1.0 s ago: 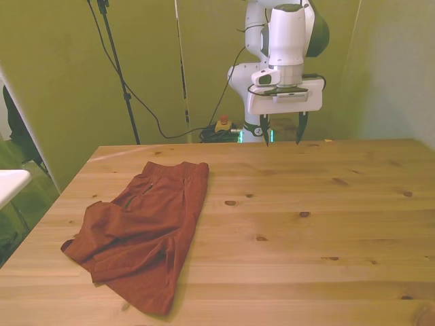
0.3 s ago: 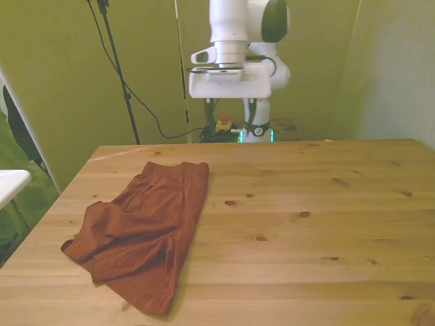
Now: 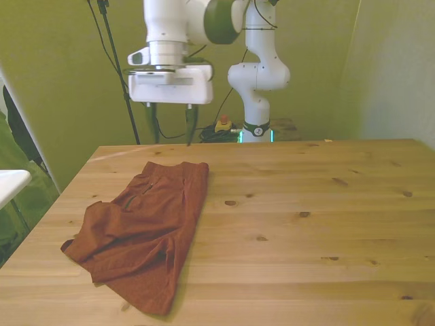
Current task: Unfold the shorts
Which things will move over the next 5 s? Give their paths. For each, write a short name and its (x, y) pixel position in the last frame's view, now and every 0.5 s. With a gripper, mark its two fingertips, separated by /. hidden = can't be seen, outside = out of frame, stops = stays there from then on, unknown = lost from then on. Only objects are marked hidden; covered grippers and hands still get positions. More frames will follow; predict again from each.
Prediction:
rust-red shorts: (143, 236) (143, 236) (143, 236) (143, 236) (143, 236) (143, 236) (144, 237) (147, 241) (165, 242) (185, 244) (195, 247)
gripper: (168, 138)/(197, 141) (104, 165)/(125, 171) (84, 188)/(100, 196) (84, 211)/(96, 221) (88, 221)/(99, 230) (92, 223)/(97, 227) (94, 224)/(94, 224) (129, 206)/(129, 206) (240, 200)/(240, 200) (295, 214)/(295, 214) (300, 217)/(302, 218)

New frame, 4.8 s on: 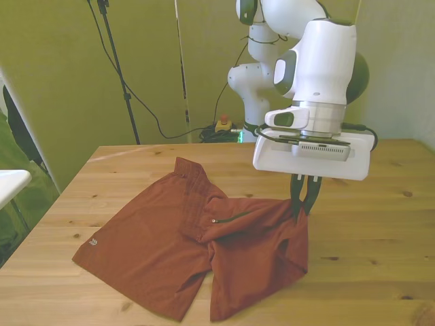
rust-red shorts: (193, 246) (197, 248) (198, 249) (198, 249) (198, 249) (198, 249) (199, 249) (199, 249) (200, 249) (213, 243) (231, 230)
gripper: (299, 218)/(299, 218) (289, 206)/(302, 207) (200, 180)/(231, 184) (168, 206)/(205, 200) (167, 226)/(201, 217) (172, 233)/(205, 223) (183, 238)/(203, 231) (196, 237)/(200, 236) (209, 225)/(210, 225) (262, 181)/(262, 181) (289, 152)/(289, 152)

